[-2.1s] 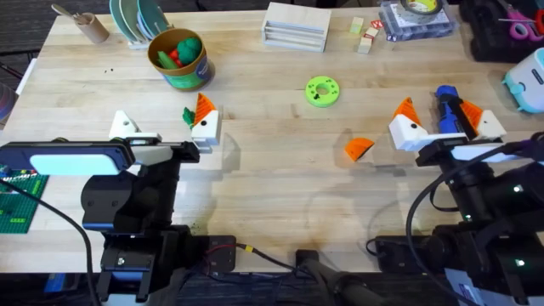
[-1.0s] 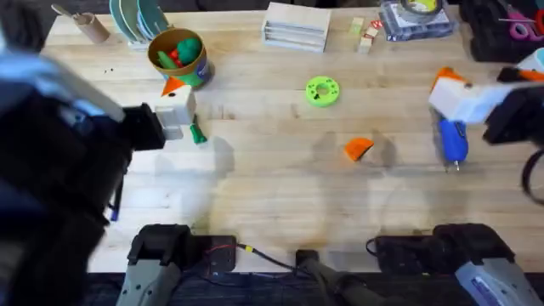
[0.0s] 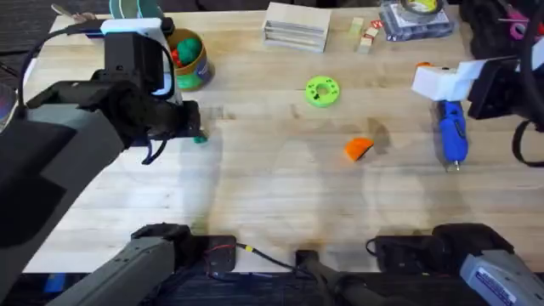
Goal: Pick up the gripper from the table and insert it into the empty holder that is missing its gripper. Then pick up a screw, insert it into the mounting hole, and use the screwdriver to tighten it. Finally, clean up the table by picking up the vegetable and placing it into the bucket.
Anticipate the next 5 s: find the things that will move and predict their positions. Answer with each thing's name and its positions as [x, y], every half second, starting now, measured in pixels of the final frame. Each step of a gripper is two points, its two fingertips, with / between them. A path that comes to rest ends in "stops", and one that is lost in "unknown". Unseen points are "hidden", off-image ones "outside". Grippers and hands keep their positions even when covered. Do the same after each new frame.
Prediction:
left gripper: [136, 116]/[199, 116] [104, 73]/[182, 72] [97, 68]/[179, 63] [90, 63]/[177, 55] [80, 49]/[176, 37] [85, 4]/[207, 0] [146, 44]/[244, 50] [165, 85]/[250, 93] [178, 102]/[256, 112] [180, 104]/[257, 115] [183, 105]/[259, 117]

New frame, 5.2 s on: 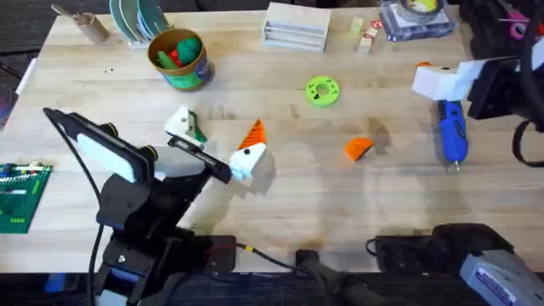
orange gripper fingertip: [359, 149] [359, 149] [359, 149] [359, 149] [359, 149] hidden [359, 147] [381, 100] [379, 79] [327, 99] [281, 121]
left gripper: [184, 105]/[259, 118] [232, 117]/[294, 165] [241, 122]/[298, 177] stops
right gripper: [418, 65]/[443, 75] [418, 65]/[443, 75] [416, 67]/[441, 77] [382, 111]/[405, 110] [353, 148]/[375, 138] [348, 153]/[368, 141] [354, 148]/[366, 142] [381, 93]/[388, 99] [380, 71]/[385, 82] [331, 94]/[337, 106] [290, 116]/[296, 129]

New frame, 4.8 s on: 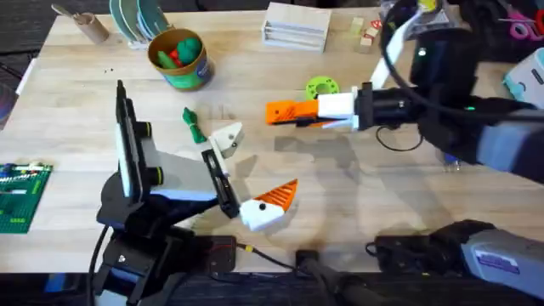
orange gripper fingertip: [286, 112] [275, 133] [264, 143] [254, 144] [250, 143] [242, 139] [237, 137] [235, 135] [233, 133] [245, 137] [246, 138]
left gripper: [241, 123]/[298, 178] [241, 123]/[298, 178] [241, 123]/[298, 178] [241, 123]/[297, 178] [238, 121]/[296, 174] [235, 119]/[294, 171] [233, 118]/[293, 168] [231, 117]/[292, 166] [229, 117]/[290, 163] [270, 131]/[297, 176] [271, 133]/[297, 177]
right gripper: [294, 109]/[300, 122] [284, 127]/[290, 140] [275, 134]/[281, 149] [266, 136]/[273, 150] [260, 134]/[268, 148] [251, 130]/[259, 144] [244, 126]/[252, 141] [239, 124]/[247, 139] [233, 122]/[242, 136] [242, 113]/[256, 128] [257, 78]/[266, 99]

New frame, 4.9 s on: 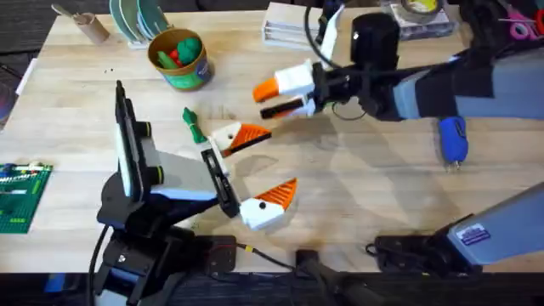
right gripper: [253, 94]/[261, 114] [273, 17]/[285, 38] [309, 23]/[323, 38] [345, 30]/[362, 38] [334, 66]/[351, 67] [308, 93]/[327, 88] [302, 99]/[322, 92] [304, 101]/[323, 93] stops

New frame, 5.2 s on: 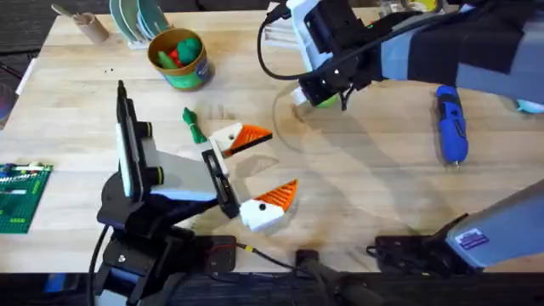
right gripper: [306, 99]/[322, 92] [310, 99]/[320, 94] [313, 98]/[318, 94] [311, 99]/[320, 94] [311, 101]/[321, 95] [313, 101]/[320, 96] [315, 96]/[319, 93] [314, 77]/[318, 74] [290, 71]/[294, 68] [251, 102]/[256, 99] [234, 125]/[238, 123]

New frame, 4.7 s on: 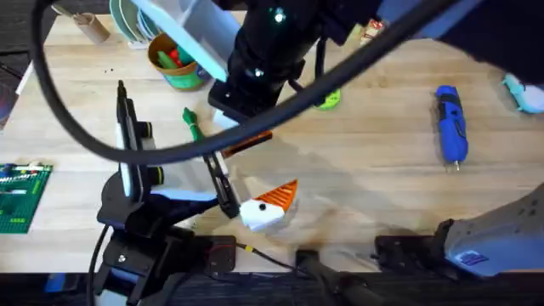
orange gripper fingertip: [246, 138] [246, 138] [246, 138] [246, 138] [246, 138] [247, 140] [247, 140] [247, 140] [247, 140] [255, 152] [260, 160]
small black screw: hidden hidden hidden hidden hidden hidden hidden hidden [230, 133] [237, 149] [242, 160]
left gripper: [272, 133]/[298, 178] [272, 133]/[298, 178] [272, 133]/[298, 178] [272, 133]/[298, 178] [272, 133]/[298, 178] [273, 135]/[298, 179] [274, 136]/[298, 179] [274, 136]/[298, 180] [274, 136]/[298, 180] [279, 147]/[290, 166] [283, 154]/[285, 157]
right gripper: [235, 124]/[239, 122] [233, 126]/[238, 124] [232, 128]/[236, 126] [231, 132]/[235, 129] [229, 134]/[233, 132] [229, 136]/[233, 134] [223, 142]/[239, 132] [229, 102]/[254, 88] [237, 50]/[270, 34] outside outside

